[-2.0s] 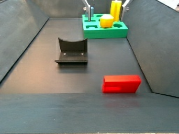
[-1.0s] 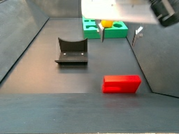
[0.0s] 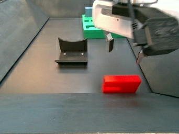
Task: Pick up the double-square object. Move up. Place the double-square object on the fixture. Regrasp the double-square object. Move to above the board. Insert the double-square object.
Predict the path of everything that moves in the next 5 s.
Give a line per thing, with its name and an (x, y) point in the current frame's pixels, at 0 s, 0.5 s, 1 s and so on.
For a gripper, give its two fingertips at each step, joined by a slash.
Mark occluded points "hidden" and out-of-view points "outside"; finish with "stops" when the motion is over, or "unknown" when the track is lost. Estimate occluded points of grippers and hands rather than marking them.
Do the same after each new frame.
red double-square block: (121, 84) (121, 84) (121, 84) (121, 84) (119, 84) (118, 84) (118, 82) (119, 73) (122, 62) (127, 45) (110, 25)
gripper: (111, 52)/(136, 62) (116, 57)/(138, 70) (119, 60)/(138, 76) (121, 70)/(137, 88) (125, 77)/(131, 85) (123, 76)/(129, 85) (123, 76)/(129, 85) (126, 67)/(133, 75) (129, 57)/(138, 65) (136, 39)/(146, 47) (115, 22)/(125, 27)

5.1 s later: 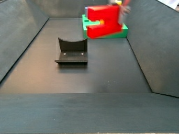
red double-square block: (105, 21) (93, 9) (85, 7) (77, 16) (72, 17) (72, 24) (73, 39) (72, 45) stops
gripper: (110, 18)/(120, 22) (95, 7)/(105, 9) (85, 2)/(96, 4) (72, 13)/(82, 14) (65, 12)/(76, 13) (66, 15)/(77, 16) (68, 35)/(77, 35) (67, 38)/(76, 37) (63, 38)/(80, 38) (59, 27)/(81, 27) (56, 11)/(80, 11)

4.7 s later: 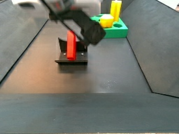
gripper: (57, 20)/(80, 20) (56, 7)/(80, 6) (59, 4)/(82, 3) (59, 5)/(82, 3) (59, 6)/(83, 4) (59, 5)/(84, 4) (60, 4)/(85, 3) (62, 4)/(87, 2) (61, 3)/(86, 2) stops

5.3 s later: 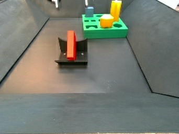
red double-square block: (71, 45) (71, 45) (71, 45) (72, 45) (74, 43) (79, 29) (81, 13) (83, 1) hidden hidden hidden
gripper: (60, 8)/(85, 7) (63, 26)/(86, 24) (64, 39)/(85, 37) (64, 46)/(84, 44) (71, 47)/(80, 46) (75, 33)/(84, 32) (76, 16)/(86, 14) outside outside outside outside

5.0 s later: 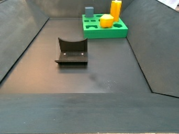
red double-square block: hidden hidden hidden hidden hidden (93, 0) (93, 0) (93, 0) (93, 1) (93, 3) (92, 6)
gripper: outside outside outside outside outside outside outside outside outside (97, 1)/(98, 2) (95, 4)/(96, 5)

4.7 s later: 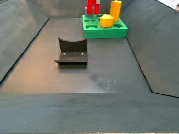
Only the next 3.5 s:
red double-square block: (93, 4) (92, 8) (90, 11) (92, 12) (92, 12) (92, 13) (91, 15) (89, 17)
gripper: (96, 2)/(98, 4) (94, 5)/(95, 7) (93, 10)/(94, 11) (95, 11)/(96, 13) (95, 12)/(96, 14) (95, 13)/(96, 15) (94, 14)/(95, 16) (92, 17)/(93, 19)

